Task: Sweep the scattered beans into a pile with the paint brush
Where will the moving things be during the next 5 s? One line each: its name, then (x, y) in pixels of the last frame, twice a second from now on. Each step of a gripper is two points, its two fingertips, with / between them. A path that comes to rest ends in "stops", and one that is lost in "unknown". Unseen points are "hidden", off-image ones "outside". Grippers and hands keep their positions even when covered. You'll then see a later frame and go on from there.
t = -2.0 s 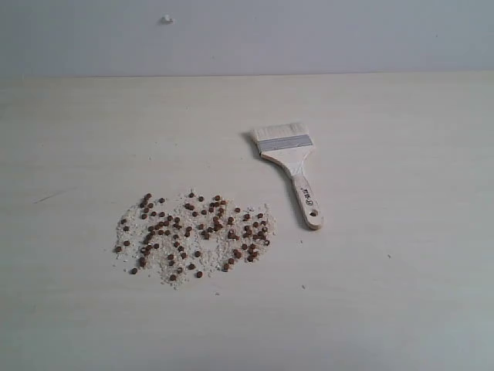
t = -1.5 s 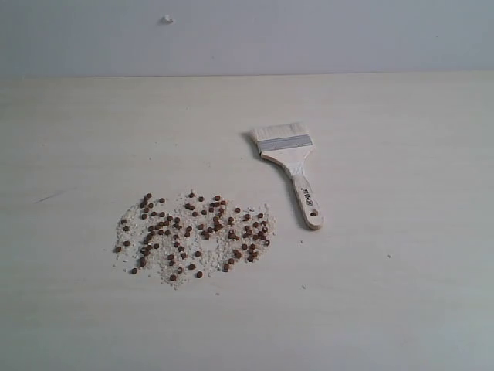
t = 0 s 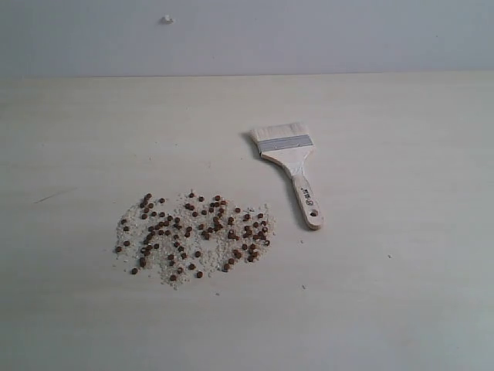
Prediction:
white paint brush: (291, 164) (291, 164) (291, 164) (291, 164) (291, 164) (291, 164) (291, 164) (290, 164) (289, 160) (280, 145) (238, 118)
robot's right gripper: outside (347, 142)/(348, 142) (311, 161)/(340, 160) (279, 170)/(309, 166) (287, 183)/(317, 177) (287, 184)/(317, 178) (288, 196)/(318, 190) (294, 195)/(313, 191) (293, 186)/(312, 182) (304, 174)/(323, 167) (262, 153)/(280, 145)

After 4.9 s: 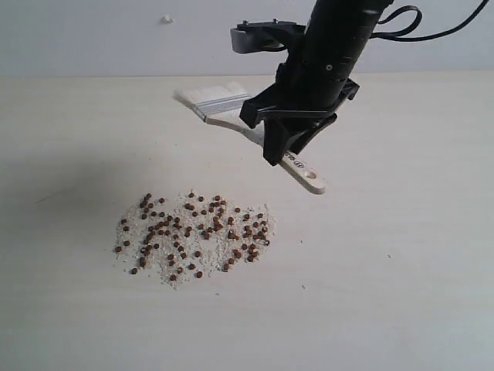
white paint brush: (242, 127) (218, 82) (199, 77) (179, 73) (164, 69) (167, 70) (169, 71) (169, 71) (169, 70) (136, 61) (89, 47)
robot's left gripper: outside outside outside outside/(113, 33) (176, 33)/(156, 101) (174, 71)/(142, 118) (192, 31)/(162, 84) (224, 41)/(192, 89) (213, 62)/(207, 73) (193, 60)/(191, 74) (121, 52)/(130, 60)
robot's right gripper: (267, 158)/(285, 152) (256, 118)/(272, 107) (237, 100)/(252, 91) (205, 118)/(220, 112) (195, 114)/(213, 111) (195, 113)/(213, 111) (195, 113)/(213, 111) (189, 111)/(208, 110) (188, 110)/(207, 109) (222, 34)/(268, 17) outside

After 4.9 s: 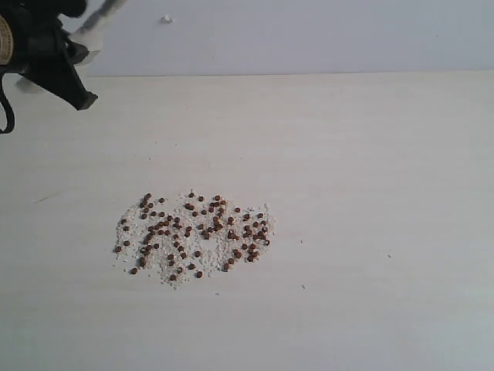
white paint brush: (76, 43) (141, 64) (145, 87) (147, 102) (164, 103) (175, 103) (187, 95) (256, 64) (371, 22) (418, 14) (434, 28)
robot's left gripper: (126, 47)/(133, 57) (198, 68)/(204, 75) (205, 110)/(207, 118) (200, 133)/(201, 141) (228, 133)/(228, 142) (227, 138)/(227, 148) (230, 127)/(230, 147) (199, 96)/(202, 112) (107, 41)/(107, 41) outside outside
robot's right gripper: outside outside (205, 9)/outside (192, 23)/(207, 8) (153, 58)/(168, 40) (144, 54)/(154, 43) (148, 38)/(152, 35) (223, 16)/(230, 11) outside outside outside

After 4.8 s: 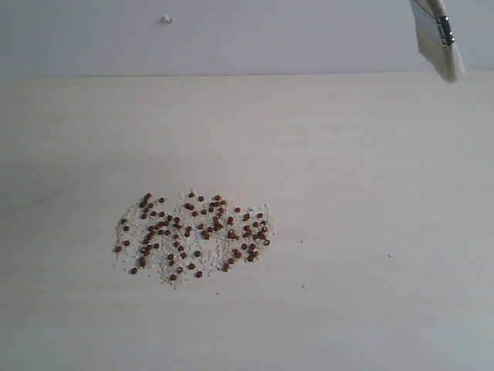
white paint brush: (429, 15) (442, 46) (456, 77) (421, 110) (354, 145) (291, 174) (251, 156) (258, 141) (243, 170) (226, 187) (208, 160)
brown beans and white grains: (193, 235) (193, 235) (193, 235) (193, 235) (193, 235) (193, 235) (189, 236) (186, 236) (180, 237) (175, 237) (174, 237)
robot's right gripper: outside outside outside (431, 41)/(446, 37) (337, 109)/(347, 106) (272, 137)/(281, 135) (243, 115)/(253, 114) (295, 88)/(305, 85) (287, 154)/(297, 151) (217, 155)/(227, 153) (215, 109)/(226, 107)

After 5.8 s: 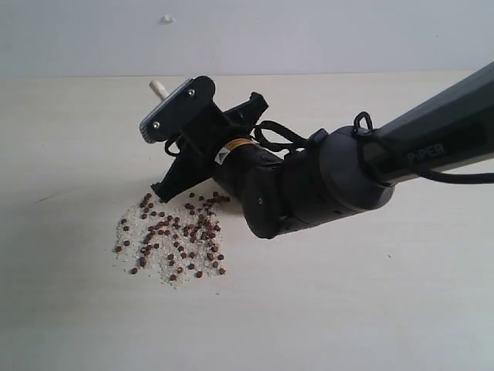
white paint brush: (202, 157) (170, 140) (144, 159) (130, 189) (125, 182) (135, 170) (137, 169) (135, 126) (129, 138) (133, 194) (144, 177)
brown beans and white grains: (174, 237) (171, 240) (171, 240) (171, 243) (171, 245) (171, 245) (171, 247) (171, 248) hidden hidden hidden
robot's right gripper: (180, 132)/(187, 125) (128, 91)/(136, 82) (105, 149)/(107, 139) (92, 198)/(91, 187) (81, 177)/(80, 165) (115, 170)/(115, 160) (104, 196)/(105, 186) (113, 27)/(121, 22) (93, 95)/(105, 97) (133, 142)/(143, 145) (170, 127)/(180, 129)

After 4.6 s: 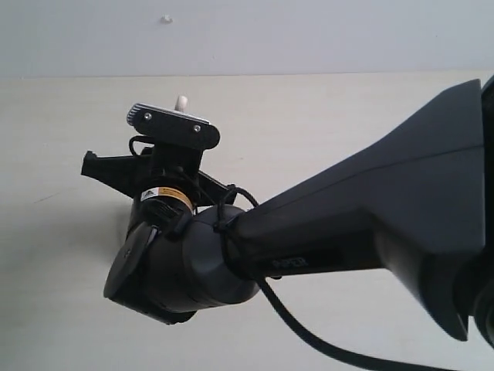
white paint brush: (147, 197) (143, 170) (114, 216) (136, 210) (113, 191) (106, 218) (111, 248) (166, 273) (186, 250) (177, 224) (170, 202)
brown beans and white grains: hidden hidden hidden hidden (186, 247) (186, 247) (186, 247) (186, 247) (186, 246) (186, 239) (186, 237)
robot's right gripper: (162, 149)/(172, 151) (153, 126)/(164, 128) (113, 168)/(125, 168) (144, 159)/(154, 157) (69, 145)/(82, 139) (129, 188)/(137, 177) (89, 226)/(90, 207) (145, 261)/(145, 249) (159, 226)/(161, 217) (148, 193)/(150, 185) (138, 179)/(139, 171)

